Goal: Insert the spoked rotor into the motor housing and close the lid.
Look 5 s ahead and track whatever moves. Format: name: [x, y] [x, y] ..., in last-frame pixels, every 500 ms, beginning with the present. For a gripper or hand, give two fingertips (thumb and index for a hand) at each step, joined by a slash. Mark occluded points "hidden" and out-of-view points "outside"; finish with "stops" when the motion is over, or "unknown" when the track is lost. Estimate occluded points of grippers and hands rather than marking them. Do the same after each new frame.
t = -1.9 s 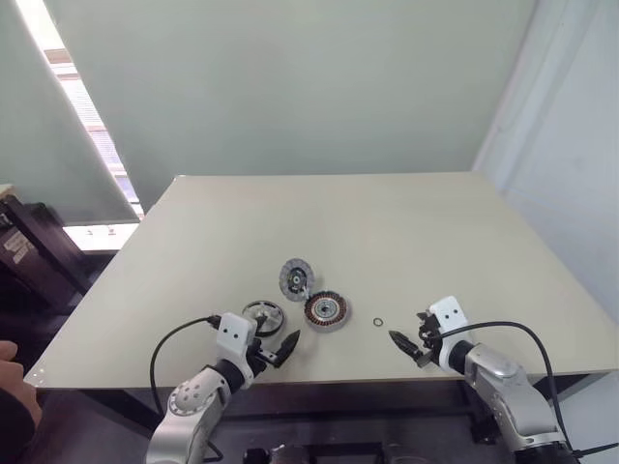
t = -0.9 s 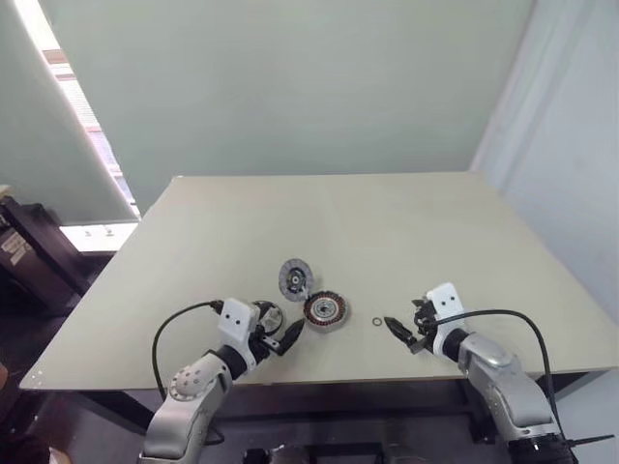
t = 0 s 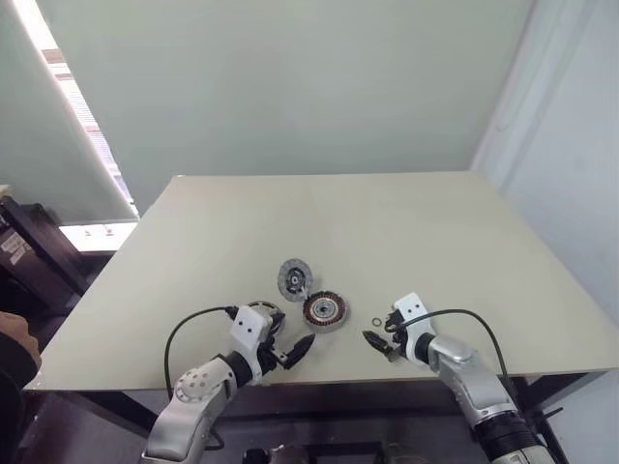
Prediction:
small metal ring: [377, 322] [377, 322] [358, 298] [350, 288] [350, 288] [350, 288] [350, 288] [350, 288] [350, 288] hidden hidden
right gripper: [363, 332]/[389, 314] [363, 330]/[389, 314] [372, 324]/[382, 318] [372, 320]/[383, 314] [362, 318]/[390, 303] [362, 316]/[389, 300] [366, 322]/[393, 304] [370, 328]/[396, 308] [373, 332]/[399, 312] stops
hand on the left: [25, 326]/[38, 346] [41, 326]/[50, 345] [30, 315]/[43, 339] [16, 306]/[30, 331] [8, 302]/[21, 326] [5, 312]/[14, 331] [5, 325]/[14, 343] [5, 337]/[14, 356] [8, 334]/[18, 356] [13, 322]/[26, 350] [21, 318]/[35, 345]
hand on the right: outside outside outside outside outside outside outside [309, 234]/[317, 232] [352, 270]/[358, 270] [376, 292]/[382, 291] [312, 291]/[321, 288]

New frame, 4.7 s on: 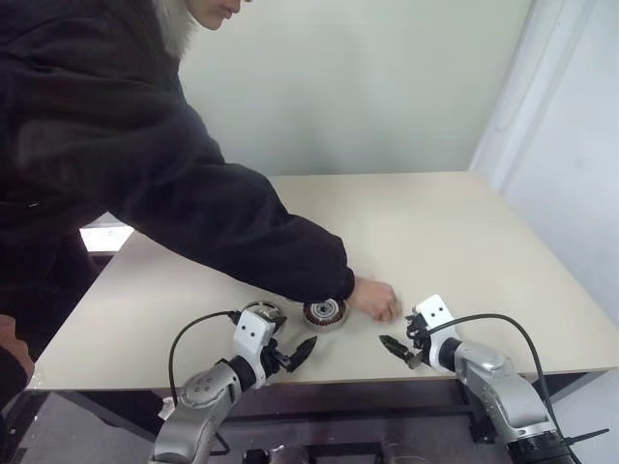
small metal ring: hidden hidden [380, 314] [380, 314] [378, 314] [377, 312] [377, 312] [377, 312] [377, 312] [372, 306] [345, 293]
right gripper: [379, 335]/[405, 316] [375, 327]/[401, 311] [371, 319]/[396, 306] [369, 318]/[389, 309] [372, 315]/[382, 310] [368, 304]/[377, 299] [361, 305]/[379, 294] [362, 316]/[384, 303] [367, 316]/[381, 307] [368, 306]/[373, 303] [340, 293]/[346, 289]
hand on the left: [14, 320]/[27, 349] [26, 316]/[40, 343] [39, 312]/[52, 337] [51, 312]/[63, 335] [46, 314]/[57, 336] [5, 293]/[17, 316] [14, 298]/[26, 317] [39, 304]/[52, 324] [38, 300]/[51, 321] [22, 289]/[37, 312] outside
hand on the right: [391, 314]/[398, 313] [259, 276]/[271, 271] [128, 238]/[144, 229] outside outside outside outside outside outside outside outside

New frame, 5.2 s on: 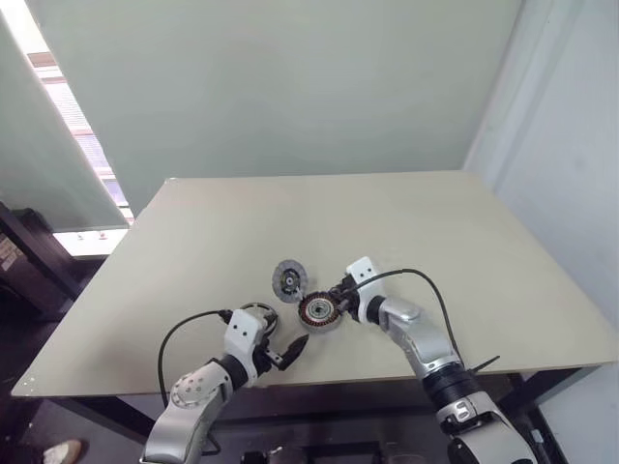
small metal ring: [333, 293] [322, 304] [318, 309] stops
left gripper: [277, 315]/[309, 334] [259, 318]/[293, 334] [252, 319]/[286, 334] [251, 318]/[284, 334] [251, 318]/[285, 333] [251, 317]/[285, 333] [252, 317]/[287, 332] [253, 316]/[287, 332] [254, 316]/[288, 331] [256, 316]/[289, 332] [250, 326]/[285, 335]
right gripper: [328, 294]/[334, 289] [318, 305]/[323, 301] [314, 310]/[319, 306] [313, 311]/[318, 307] [314, 311]/[319, 307] [314, 311]/[319, 307] [308, 313]/[321, 301] [305, 309]/[322, 294] [313, 307]/[321, 300] [315, 309]/[323, 298] [318, 326]/[332, 297]

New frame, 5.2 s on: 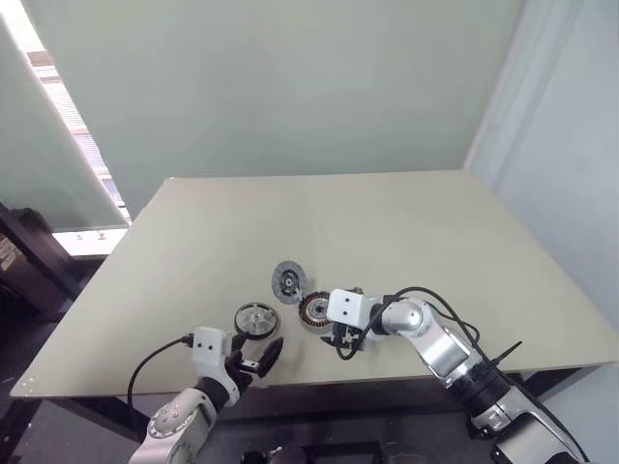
spoked rotor: [256, 320] [256, 320] [256, 320] [256, 320] [256, 320] [256, 320] [256, 320] [258, 317] [261, 313] [258, 319] [298, 327]
motor housing with copper coils: [320, 312] [320, 312] [321, 312] [328, 311] [320, 321] stops
round grey lid: [289, 281] [289, 281] [291, 280] [311, 271] [298, 282] [296, 286] stops
left gripper: [247, 333]/[282, 337] [235, 345]/[269, 343] [245, 338]/[279, 341] [246, 336]/[280, 340] [245, 337]/[280, 340] [240, 341]/[273, 339] [251, 327]/[265, 324] [256, 318]/[264, 315] [254, 312]/[261, 309] [245, 321]/[251, 318] [284, 326]/[291, 324]
right gripper: [321, 337]/[337, 299] [324, 346]/[333, 301] [326, 333]/[335, 302] [329, 333]/[339, 300] [322, 343]/[331, 304] [316, 350]/[326, 302] [321, 343]/[326, 299] [327, 343]/[330, 301] [332, 344]/[336, 304] [336, 345]/[340, 304] [351, 350]/[357, 309]

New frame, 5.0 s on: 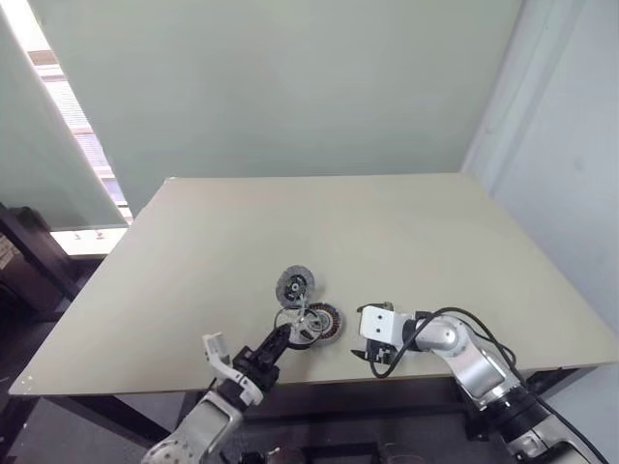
spoked rotor: [298, 327] [313, 313] [318, 317] stops
left gripper: [284, 326]/[291, 324] [299, 312]/[306, 309] [306, 315]/[313, 313] [308, 314]/[315, 312] [304, 309]/[311, 308] [297, 302]/[304, 303] [280, 316]/[293, 313] [256, 300]/[275, 302] [256, 305]/[275, 306] [257, 312]/[275, 312] [258, 317]/[276, 317]
right gripper: [351, 350]/[357, 309] [355, 354]/[363, 314] [358, 355]/[368, 316] [359, 355]/[368, 315] [359, 354]/[369, 314] [360, 353]/[369, 313] [339, 327]/[357, 296] [323, 324]/[322, 300] [326, 327]/[329, 302] [329, 343]/[336, 309] [326, 344]/[332, 311]

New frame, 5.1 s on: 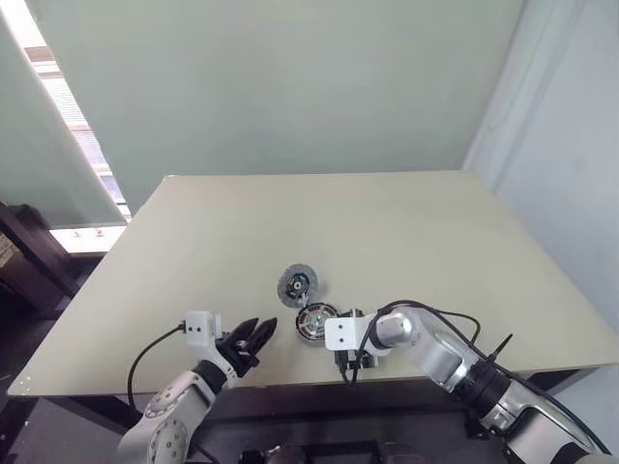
spoked rotor: [317, 322] [328, 315] [327, 320] [325, 327] stops
motor housing with copper coils: [318, 324] [329, 317] [328, 322] [326, 329] stops
round grey lid: [298, 285] [339, 280] [344, 282] [352, 294] [353, 297] [353, 300] [354, 300] [351, 301] [342, 301] [321, 309] [322, 310]
left gripper: [258, 318]/[277, 318] [258, 322]/[277, 321] [259, 321]/[277, 320] [260, 323]/[279, 321] [262, 323]/[280, 321] [263, 323]/[281, 321] [264, 324]/[276, 322] [264, 323]/[270, 321] [263, 320]/[268, 318] [259, 320]/[264, 318] [258, 322]/[263, 320]
right gripper: [325, 344]/[332, 311] [331, 339]/[339, 306] [323, 341]/[340, 309] [312, 342]/[342, 313] [308, 337]/[336, 314] [305, 329]/[331, 310] [309, 304]/[325, 289] [335, 285]/[343, 271] [349, 318]/[353, 301] [326, 327]/[340, 300] [335, 329]/[350, 297]

